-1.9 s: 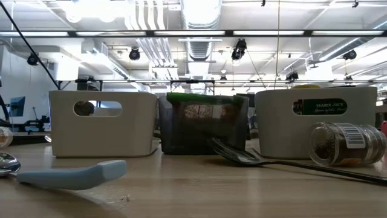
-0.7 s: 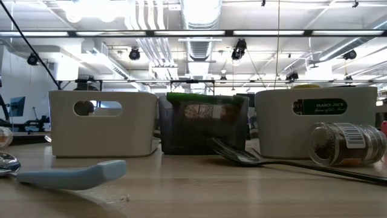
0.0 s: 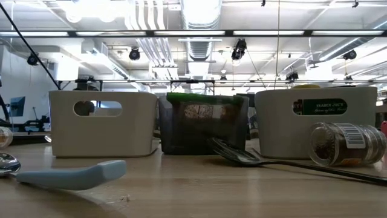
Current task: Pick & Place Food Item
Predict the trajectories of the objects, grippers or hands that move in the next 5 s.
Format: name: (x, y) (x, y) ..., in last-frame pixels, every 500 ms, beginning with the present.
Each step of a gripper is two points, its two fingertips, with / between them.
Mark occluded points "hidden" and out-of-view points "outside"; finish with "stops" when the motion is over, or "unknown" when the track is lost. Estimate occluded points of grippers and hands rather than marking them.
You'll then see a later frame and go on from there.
spoon with gray-blue handle: hidden hidden hidden hidden hidden hidden hidden hidden (118, 5) (118, 40) (122, 68)
robot's left gripper: outside outside outside outside outside outside outside outside outside (122, 40)/(122, 40) (122, 71)/(122, 71)

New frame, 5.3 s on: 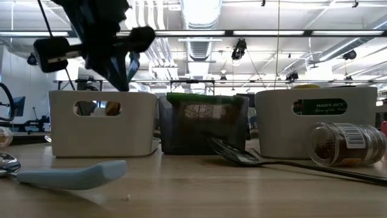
white plastic bin: (103, 124) (100, 123) (99, 123) (96, 123) (93, 123) (92, 123) (92, 123) (92, 123) (92, 123) (92, 123) (101, 124)
robot's left gripper: (126, 91)/(126, 91) (119, 128)/(119, 128) (120, 133)/(120, 133) (115, 136)/(115, 136) (114, 136)/(114, 136) (120, 134)/(107, 138) (136, 100)/(118, 105) (125, 57)/(119, 57) (92, 88)/(87, 89) (85, 113)/(75, 115) (103, 114)/(95, 115)

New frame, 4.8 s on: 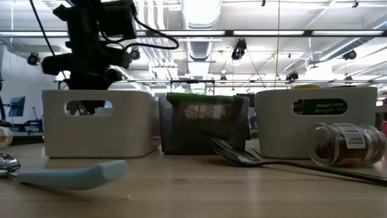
robot's left gripper: (101, 112)/(93, 112) (96, 126)/(89, 128) (95, 138)/(86, 141) (93, 144)/(89, 145) (90, 134)/(90, 134) (82, 127)/(82, 127) (76, 129)/(72, 131) (78, 129)/(76, 131) (67, 133)/(68, 134) (69, 134)/(69, 135) (78, 136)/(79, 139)

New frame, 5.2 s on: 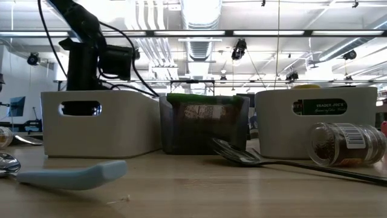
spoon with wooden handle: (56, 142) (53, 142) (45, 142) (53, 141) (67, 142) (67, 142) (67, 142) hidden hidden (107, 82) (120, 47)
robot's left gripper: (75, 139)/(75, 142) (69, 146)/(69, 149) (76, 146)/(76, 147) (87, 136)/(87, 136) (85, 128)/(85, 128) (73, 132)/(77, 135) (70, 141)/(71, 145) (72, 143)/(72, 143) (88, 118)/(88, 118) (106, 80)/(106, 80) (116, 41)/(116, 41)

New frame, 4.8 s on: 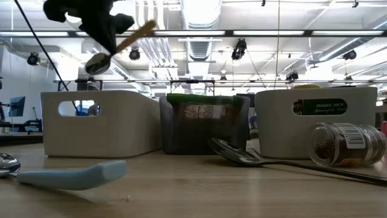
spoon with wooden handle: (119, 48) (122, 45) (123, 70) (119, 97) hidden hidden hidden hidden hidden hidden hidden
robot's left gripper: (114, 53)/(114, 53) (117, 53)/(117, 53) (127, 80)/(127, 80) (126, 98)/(126, 98) (119, 116)/(119, 116) (117, 122)/(117, 122) (113, 135)/(113, 135) (120, 135)/(120, 135) (130, 128)/(121, 132) (140, 104)/(123, 110) (112, 63)/(101, 60)

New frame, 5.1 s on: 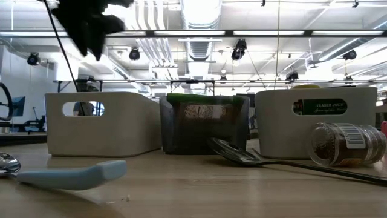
robot's left gripper: (98, 60)/(85, 56) (27, 61)/(4, 50) outside outside outside outside outside outside outside outside outside

